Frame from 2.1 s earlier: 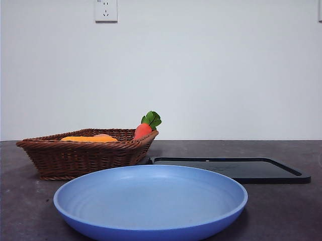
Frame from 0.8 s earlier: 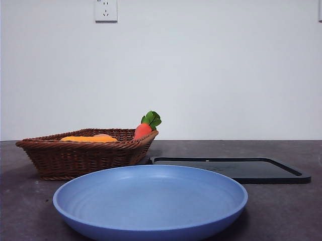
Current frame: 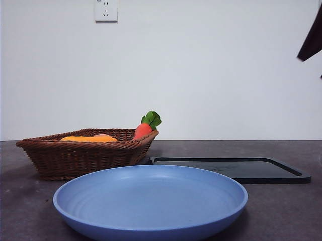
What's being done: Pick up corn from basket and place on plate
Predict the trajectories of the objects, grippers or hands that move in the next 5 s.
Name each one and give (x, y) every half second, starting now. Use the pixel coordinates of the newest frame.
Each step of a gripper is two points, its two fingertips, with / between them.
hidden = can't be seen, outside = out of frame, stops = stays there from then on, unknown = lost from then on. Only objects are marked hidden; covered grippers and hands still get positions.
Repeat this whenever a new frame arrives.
blue plate: (150, 203) (150, 203) (151, 203) (174, 176) (213, 120) (226, 104) (226, 103) (222, 114) (215, 140) (209, 135) (210, 136)
orange-yellow corn cob: (89, 144) (89, 144) (89, 144) (89, 144) (89, 144) (89, 144) (90, 144) (102, 113) (136, 58) (182, 115) (181, 124)
left gripper: outside outside outside outside (71, 77)/(45, 85) (103, 126)/(82, 125) (102, 150)/(84, 148) (113, 119)/(100, 122) (152, 57)/(136, 69) (197, 122)/(176, 120) (195, 119)/(174, 117)
right gripper: (300, 59)/(321, 78) (230, 138)/(254, 154) (218, 194)/(232, 200) (237, 164)/(246, 167) (269, 105)/(278, 108) (283, 93)/(292, 97) (281, 92)/(290, 96) (276, 104)/(285, 108) (268, 133)/(275, 136) (260, 132)/(267, 136) (261, 133)/(268, 136)

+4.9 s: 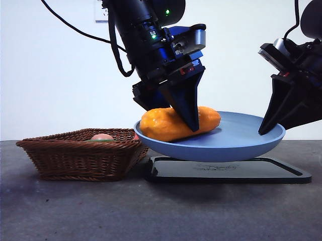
blue plate: (210, 137) (212, 135) (216, 142) (216, 159) stops
orange-yellow corn cob: (180, 124) (195, 125) (218, 137) (219, 153) stops
left gripper: (196, 131)/(175, 127) (186, 59)/(164, 64) (172, 0)/(152, 4) outside outside outside outside outside outside outside outside
right gripper: (261, 134)/(268, 137) (260, 133)/(266, 136) (259, 140)/(264, 143) (258, 151)/(267, 156) (262, 101)/(278, 113) (276, 34)/(297, 50) (290, 62)/(321, 79) (284, 63)/(321, 81) (270, 53)/(321, 71) (258, 43)/(321, 59) (254, 37)/(321, 53)

